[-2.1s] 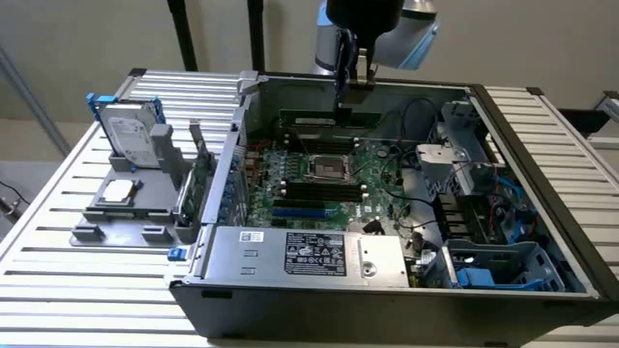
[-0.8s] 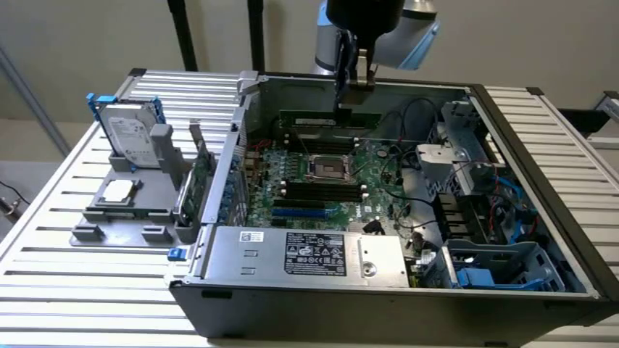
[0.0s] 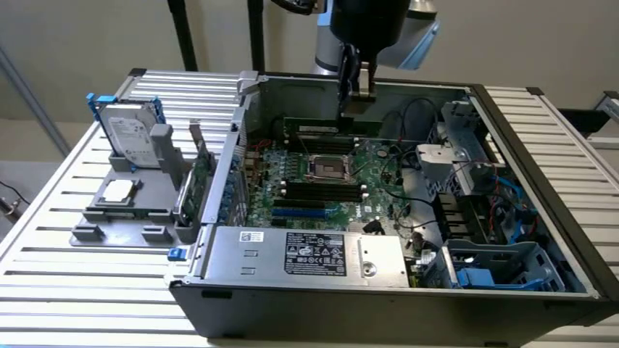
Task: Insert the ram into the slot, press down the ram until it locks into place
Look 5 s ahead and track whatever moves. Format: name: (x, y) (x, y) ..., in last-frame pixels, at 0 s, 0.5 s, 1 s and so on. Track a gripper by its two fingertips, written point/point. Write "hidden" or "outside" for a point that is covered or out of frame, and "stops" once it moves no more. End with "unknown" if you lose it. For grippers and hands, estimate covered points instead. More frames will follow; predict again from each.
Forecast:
green RAM stick: (333, 130) (334, 133) (335, 138) (335, 142) (335, 146) (334, 149) (334, 153) (334, 156) (333, 160) (332, 164) (331, 167)
black robot gripper: (344, 128)/(344, 123) (346, 132)/(346, 128) (346, 137)/(346, 132) (346, 141)/(346, 136) (346, 145)/(346, 140) (346, 149)/(346, 144) (344, 153)/(344, 148) (343, 156)/(343, 151) (343, 160)/(343, 155) (342, 164)/(342, 159) (340, 167)/(340, 162)

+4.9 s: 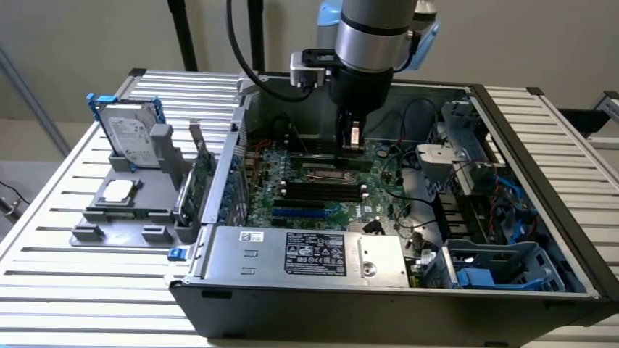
green RAM stick: (332, 166) (331, 169) (330, 173) (329, 176) (328, 179) (327, 182) (326, 184) stops
black robot gripper: (340, 166)/(340, 161) (340, 169)/(340, 164) (339, 173)/(339, 168) (338, 176)/(338, 171) (337, 179)/(337, 174) (335, 182)/(335, 177) (334, 184)/(334, 179) stops

